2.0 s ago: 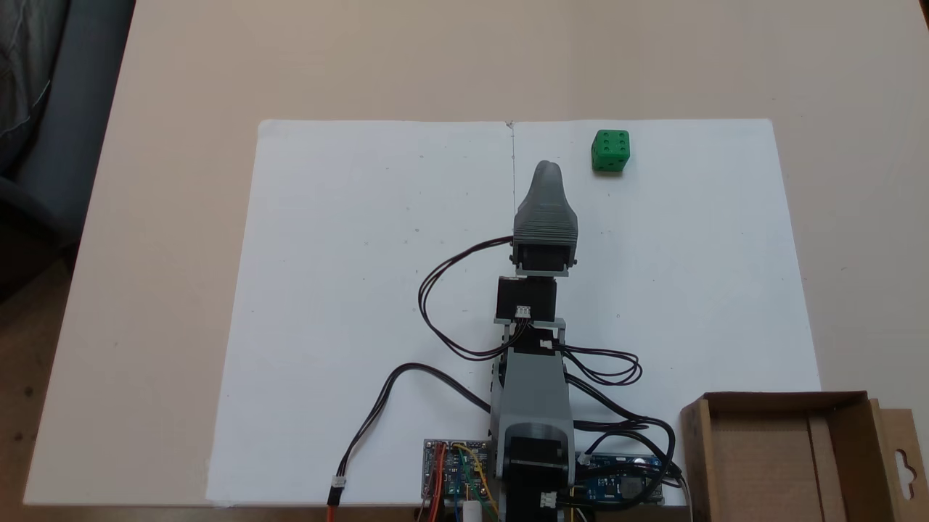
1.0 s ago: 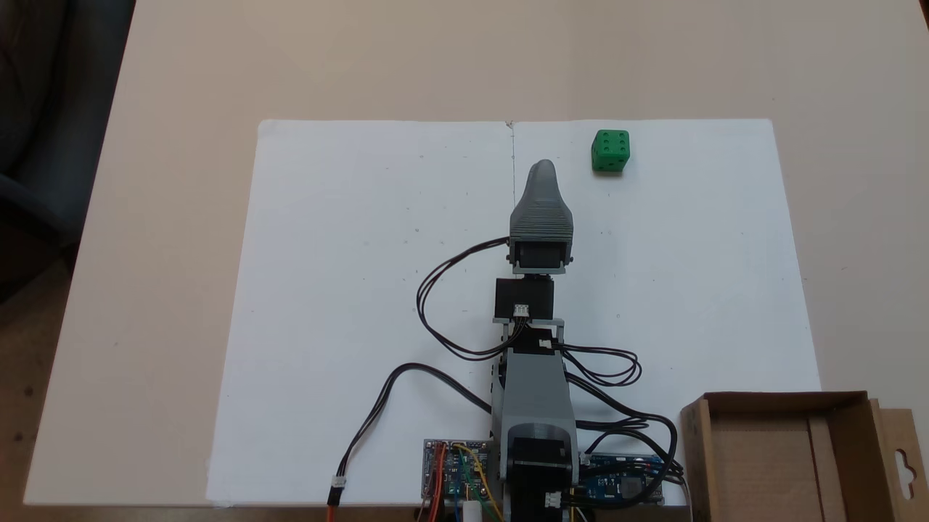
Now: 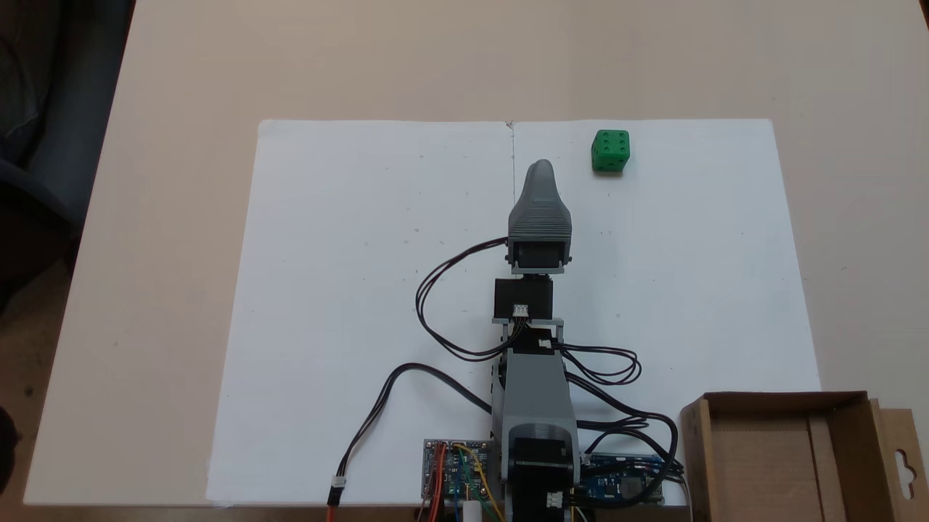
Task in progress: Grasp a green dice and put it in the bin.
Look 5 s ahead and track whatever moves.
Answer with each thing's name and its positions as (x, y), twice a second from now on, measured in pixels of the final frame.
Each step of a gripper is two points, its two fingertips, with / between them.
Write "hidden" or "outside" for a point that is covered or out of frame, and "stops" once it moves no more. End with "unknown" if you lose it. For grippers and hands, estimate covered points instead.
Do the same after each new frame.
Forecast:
gripper: (546, 186)/(539, 175) (539, 118)/(532, 135) (540, 16)/(533, 63) outside/(569, 13) (548, 20)/(543, 82) (585, 9)/(574, 70) (634, 11)/(620, 70) (648, 19)/(643, 81) (653, 18)/(649, 79) (639, 25)/(637, 83) (621, 33)/(622, 88)

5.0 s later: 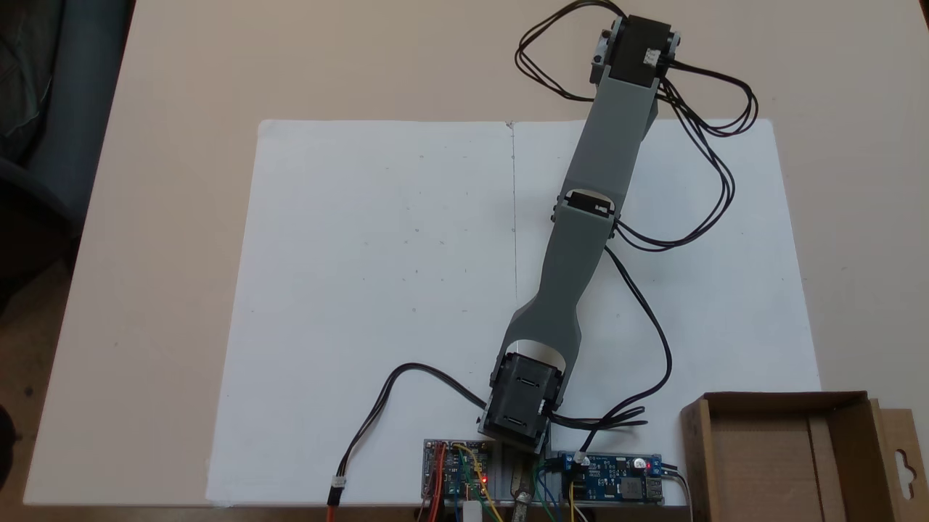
gripper: (621, 33)/(622, 88) (640, 53)/(638, 105) (634, 52)/(632, 104) (629, 51)/(628, 104) (630, 56)/(629, 107) (628, 55)/(625, 106) (629, 57)/(625, 108) (626, 56)/(622, 107) (627, 56)/(622, 107) (626, 58)/(621, 108) (617, 67)/(613, 115)

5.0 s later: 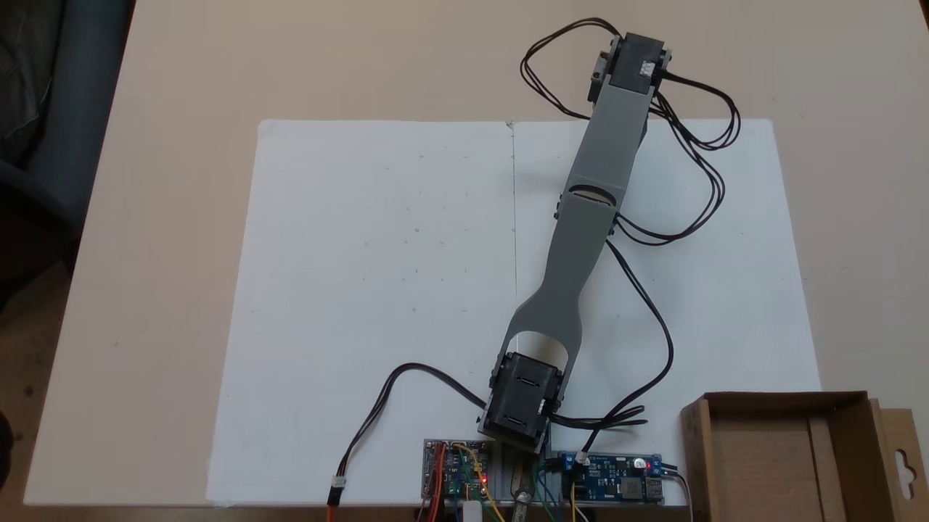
gripper: (617, 67)/(613, 115) (611, 69)/(611, 117) (613, 70)/(614, 118) (620, 73)/(620, 120) (619, 77)/(619, 123) (618, 80)/(618, 125) (616, 99)/(616, 129) (622, 105)/(621, 128) (679, 85)/(666, 110) (868, 186)/(834, 203) outside/(892, 371)

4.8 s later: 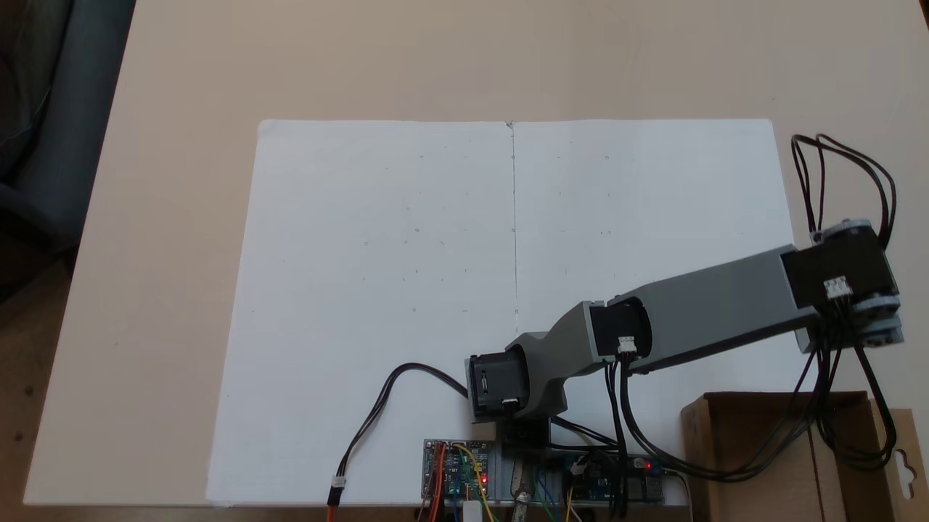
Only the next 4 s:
gripper: outside/(897, 310) outside/(906, 441) (902, 450)/(857, 448) outside/(887, 364) (760, 43)/(720, 98) (565, 52)/(554, 105) (542, 72)/(533, 120) (541, 136)/(533, 170) (532, 167)/(524, 189)

